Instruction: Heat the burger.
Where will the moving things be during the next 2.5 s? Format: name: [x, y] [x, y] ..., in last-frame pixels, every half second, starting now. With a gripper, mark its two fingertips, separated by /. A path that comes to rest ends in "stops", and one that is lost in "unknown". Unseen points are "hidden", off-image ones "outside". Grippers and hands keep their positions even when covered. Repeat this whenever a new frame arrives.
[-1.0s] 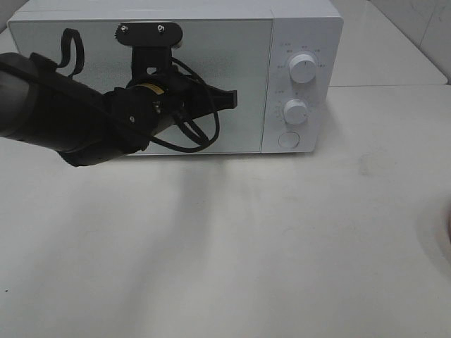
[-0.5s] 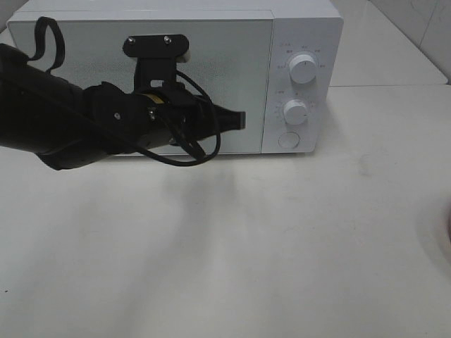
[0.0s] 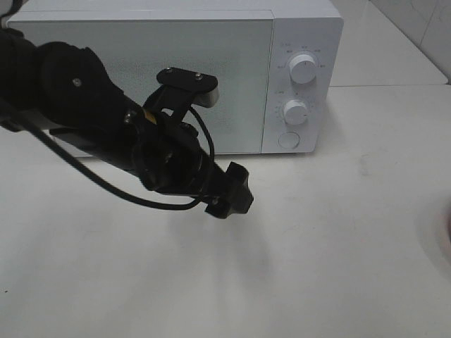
left gripper: [245, 209]/[251, 199] [173, 262]/[182, 250] [46, 214]/[53, 203] outside outside outside

